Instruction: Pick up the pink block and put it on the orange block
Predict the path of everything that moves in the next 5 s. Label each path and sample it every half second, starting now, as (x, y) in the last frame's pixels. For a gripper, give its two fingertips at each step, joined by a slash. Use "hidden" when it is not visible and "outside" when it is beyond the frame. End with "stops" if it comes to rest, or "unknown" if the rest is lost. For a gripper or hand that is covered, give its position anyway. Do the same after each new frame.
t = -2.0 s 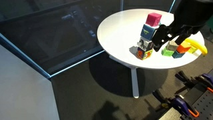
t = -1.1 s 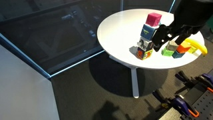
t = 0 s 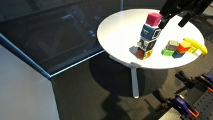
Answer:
gripper: (180, 27)/(162, 29) (187, 18)/(170, 19) (197, 13)/(182, 14) (208, 6)/(192, 6) (208, 5)/(192, 4) (198, 5)/(182, 4) (183, 4)/(168, 4) outside (166, 2)/(152, 3) (162, 6)/(148, 7) (161, 8)/(149, 10)

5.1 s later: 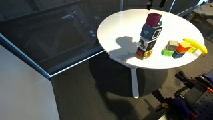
pink block: (153, 20) (153, 20) (153, 20) (153, 20) (154, 19) (155, 17) (161, 14) (166, 11) (170, 12) (173, 14) (176, 17)
gripper: (161, 8)/(149, 10) (162, 10)/(150, 12) (161, 13)/(149, 16) (159, 16)/(150, 18) (158, 17)/(151, 18) (160, 14)/(153, 15) (164, 8)/(157, 10) (171, 7)/(163, 8) (174, 9)/(166, 10) (177, 12)/(169, 13) (182, 15)/(173, 16)

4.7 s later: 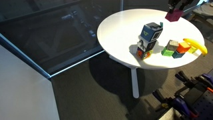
pink block: (174, 15) (176, 18) (178, 21) (179, 25) (180, 28) (181, 30) (180, 31) (180, 32) (180, 34) (182, 36) (184, 38)
gripper: (179, 13)/(171, 14) (182, 16)/(174, 17) (183, 19)/(175, 19) (186, 24)/(178, 24) (187, 28)/(178, 29) (185, 29)/(177, 30) (185, 30)/(177, 30) (185, 30)/(176, 31) (185, 32)/(176, 32) (187, 34)/(179, 35) (188, 36)/(180, 37)

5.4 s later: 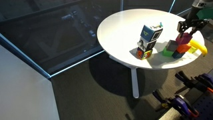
gripper: (189, 37)/(180, 38) (189, 39)/(180, 40) (193, 38)/(177, 39) (192, 38)/(177, 39) (194, 34)/(178, 35) (196, 32)/(181, 35) (191, 35)/(178, 40) (179, 36)/(167, 42) (171, 34)/(159, 41) (174, 26)/(160, 32) (189, 20)/(172, 27)

